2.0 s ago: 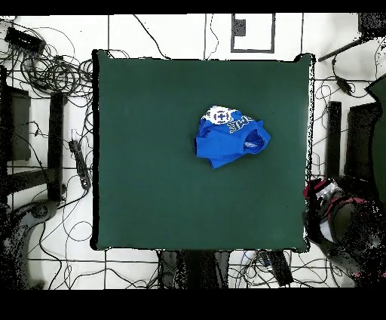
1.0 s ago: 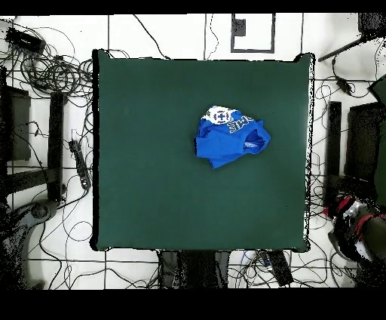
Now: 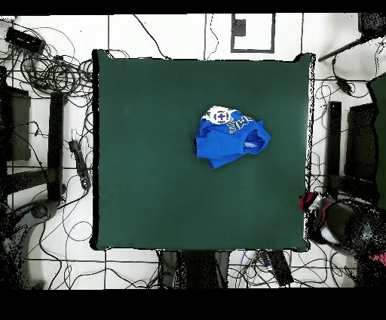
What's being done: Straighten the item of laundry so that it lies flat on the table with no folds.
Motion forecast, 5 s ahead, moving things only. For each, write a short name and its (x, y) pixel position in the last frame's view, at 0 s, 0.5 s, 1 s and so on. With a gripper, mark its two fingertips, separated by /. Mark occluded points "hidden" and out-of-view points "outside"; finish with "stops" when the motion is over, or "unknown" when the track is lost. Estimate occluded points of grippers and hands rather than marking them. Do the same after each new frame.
blue printed T-shirt: (229, 136) (229, 136) (229, 136) (229, 136) (229, 136) (229, 136) (229, 136) (229, 136) (229, 135) (222, 132) (210, 124)
gripper: (304, 199)/(315, 206) (290, 196)/(301, 202) (272, 185)/(283, 190) (260, 170)/(271, 174) (255, 157)/(266, 161) (246, 148)/(256, 151) (242, 144)/(253, 148) (243, 144)/(253, 148) (242, 143)/(252, 147) (229, 130)/(239, 134) (216, 120)/(226, 124)

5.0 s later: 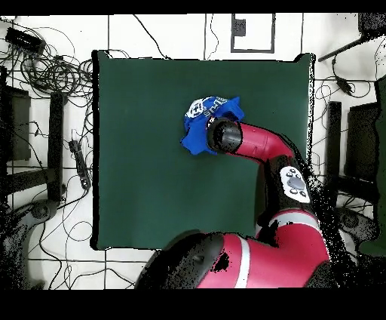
blue printed T-shirt: (210, 124) (207, 121) (199, 117) (198, 117) (199, 116) (203, 116) (208, 116) (214, 117) (253, 134) (315, 167) (340, 183)
gripper: (218, 121)/(228, 125) (215, 118)/(225, 123) (208, 117)/(218, 121) (194, 118)/(206, 123) (188, 116)/(199, 122) (204, 117)/(214, 123) (216, 120)/(217, 120) (219, 121)/(220, 121) (262, 136)/(262, 136) (322, 164)/(322, 165) (355, 185)/(356, 186)

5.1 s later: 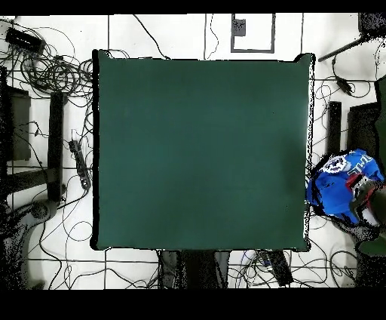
blue printed T-shirt: (344, 185) (330, 178) (306, 167) (280, 159) (253, 153) (240, 155) (237, 157) stops
gripper: (356, 185)/(357, 186) (339, 177)/(340, 177) (312, 166)/(313, 166) (281, 156)/(283, 156) (251, 151)/(252, 151) (235, 154)/(241, 155) (232, 154)/(244, 157) (278, 158)/(289, 164) (326, 168)/(336, 176) (323, 157)/(333, 164) (312, 147)/(322, 154)

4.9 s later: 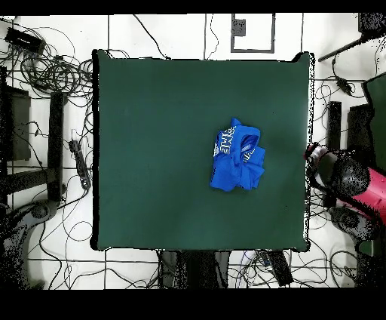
gripper: (313, 148)/(323, 155) (306, 143)/(317, 149) (296, 134)/(307, 140) (282, 124)/(293, 130) (268, 121)/(279, 127) (257, 120)/(268, 126) (256, 124)/(267, 130) (258, 129)/(268, 134) (257, 129)/(268, 134) (251, 134)/(261, 139) (248, 135)/(258, 141)

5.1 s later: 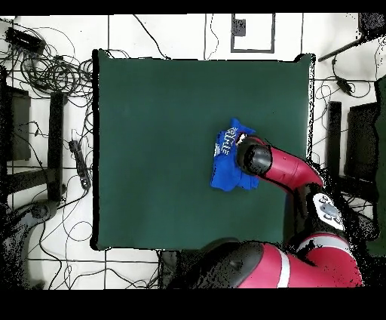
blue printed T-shirt: (236, 157) (237, 157) (245, 160) (271, 167) (300, 176) (312, 181) (327, 186) (341, 188) (347, 184) (351, 188) (347, 175)
gripper: (248, 136)/(257, 141) (252, 139)/(252, 139) (271, 148)/(271, 148) (322, 171)/(322, 171) (350, 190)/(350, 190) (360, 191)/(360, 191) (379, 199)/(379, 199) outside outside outside outside

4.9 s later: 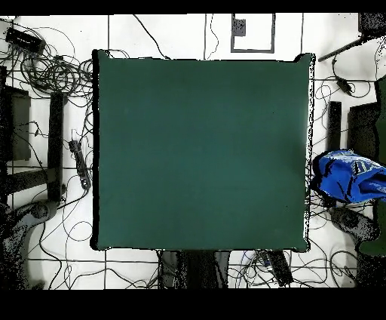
blue printed T-shirt: (350, 177) (340, 170) (328, 165) (319, 162) (314, 161) (311, 160) (302, 159) (288, 155) (275, 153) (264, 152) (252, 151)
gripper: outside outside (362, 170)/(362, 170) (338, 160)/(338, 160) (330, 158)/(330, 158) (318, 155)/(318, 155) (299, 153)/(299, 153) (280, 149)/(280, 149) (265, 148)/(265, 148) (253, 147)/(253, 147) (240, 146)/(240, 146)

